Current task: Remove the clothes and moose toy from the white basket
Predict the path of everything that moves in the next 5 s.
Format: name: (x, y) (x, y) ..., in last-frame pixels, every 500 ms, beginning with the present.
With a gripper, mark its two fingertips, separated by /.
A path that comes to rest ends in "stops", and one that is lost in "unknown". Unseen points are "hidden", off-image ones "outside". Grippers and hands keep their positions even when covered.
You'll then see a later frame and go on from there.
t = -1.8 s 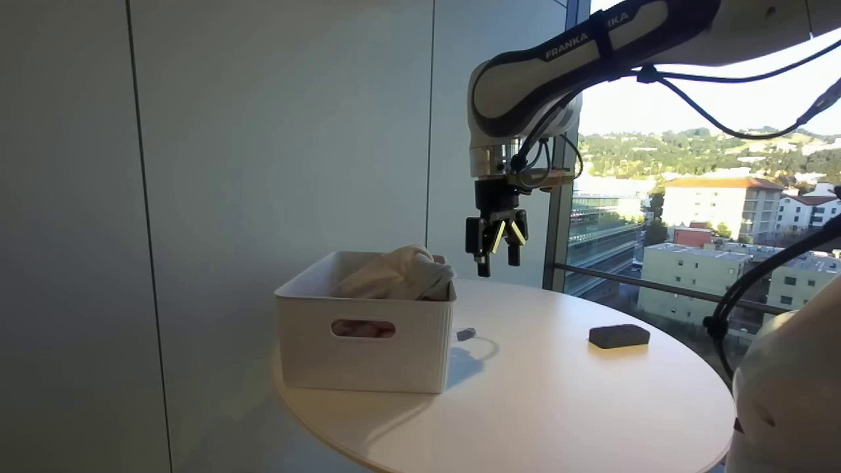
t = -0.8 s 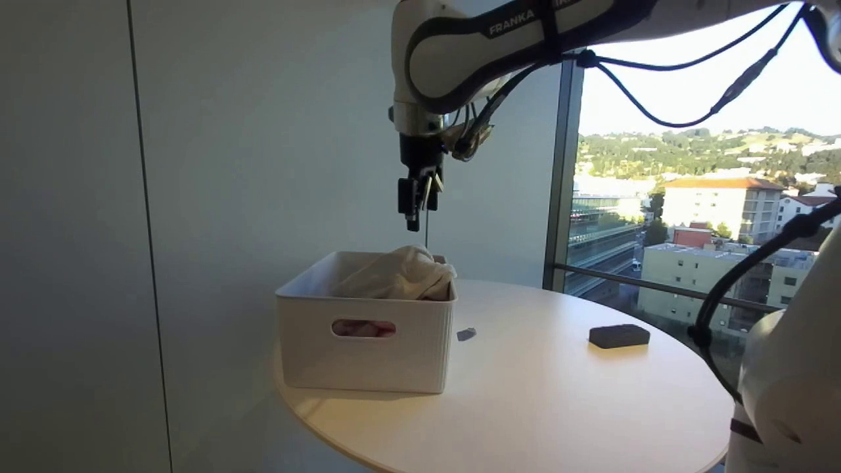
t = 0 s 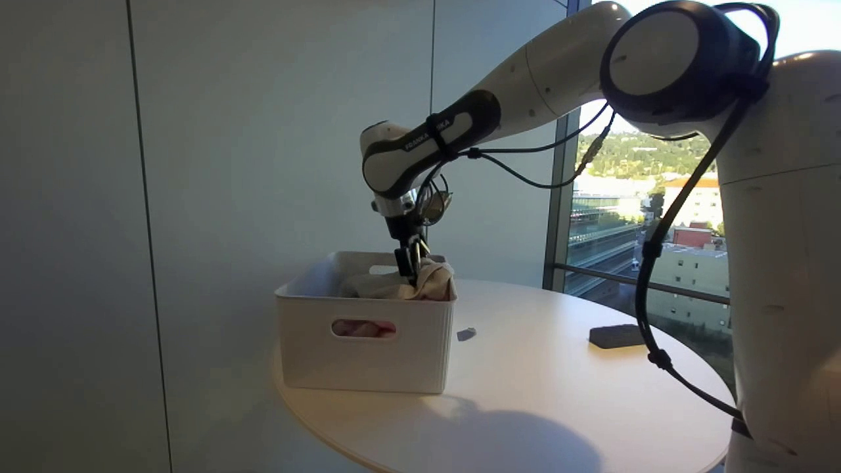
beige cloth: (401, 286) (403, 285) (412, 221) (423, 161) (459, 207) (494, 253) (499, 289) (493, 312) stops
pink cloth: (393, 318) (394, 316) (411, 261) (431, 209) (466, 250) (501, 291) (523, 305) (534, 305) stops
gripper: (426, 269)/(417, 286) (415, 274)/(410, 281) (390, 216)/(388, 219) (434, 121)/(432, 125) (512, 114)/(508, 118) (510, 217)/(505, 222) (519, 267)/(509, 275) (507, 190)/(484, 209) (442, 151)/(418, 172) (401, 213)/(388, 236) (419, 271)/(412, 289)

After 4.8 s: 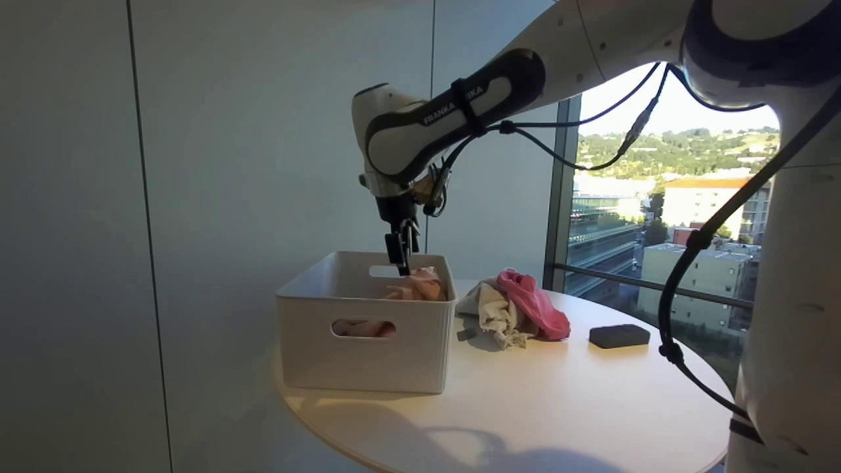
peach cloth: (392, 313) (392, 318) (392, 317) (396, 284) (402, 246) (426, 244) (457, 254) (488, 265) (498, 301) stops
gripper: (414, 251)/(406, 273) (417, 289)/(413, 301) (411, 301)/(408, 308) (397, 276)/(396, 279) (385, 187)/(383, 190) (445, 110)/(440, 110) (536, 102)/(529, 103) (494, 182)/(487, 185) (503, 279)/(496, 284) (491, 225)/(473, 240) (456, 139)/(436, 159)

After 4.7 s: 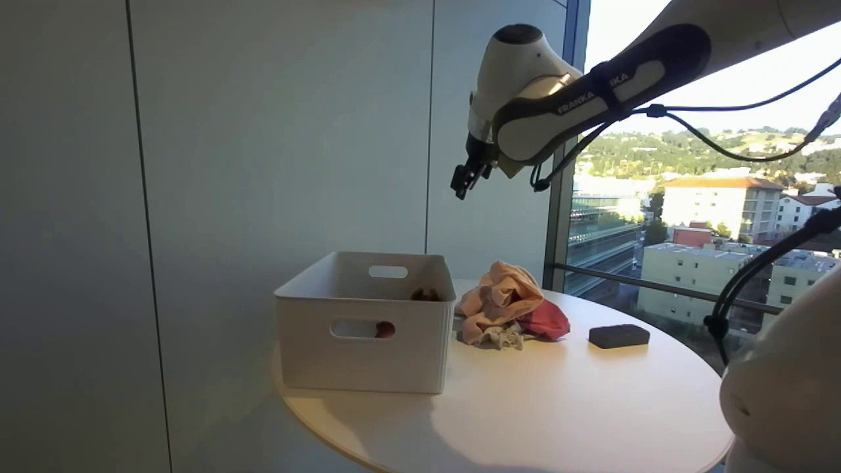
gripper: (484, 178)/(462, 198) (428, 128)/(411, 147) (415, 155)/(412, 171) (428, 175)/(433, 187) (426, 198)/(429, 212) (415, 235)/(419, 248) (414, 270)/(415, 280) (403, 295)/(400, 306) (406, 295)/(401, 310) (424, 300)/(418, 314) (439, 307)/(432, 318)

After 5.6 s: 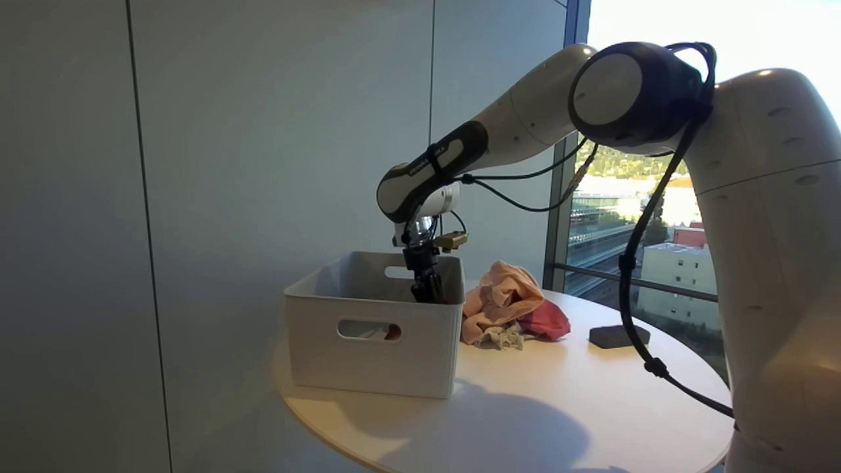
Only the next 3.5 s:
peach cloth: (498, 298) (498, 298) (498, 298) (498, 298) (498, 298) (501, 307) (507, 314) (511, 317)
brown moose toy: (432, 331) (431, 329) (444, 288) (461, 237) (477, 187) (504, 234) (553, 300) (590, 338)
gripper: (438, 317)/(434, 321) (435, 317)/(432, 320) (414, 275)/(411, 279) (417, 193)/(414, 198) (474, 157)/(469, 163) (513, 215)/(507, 221) (525, 262)/(515, 270) (519, 237)/(493, 253)

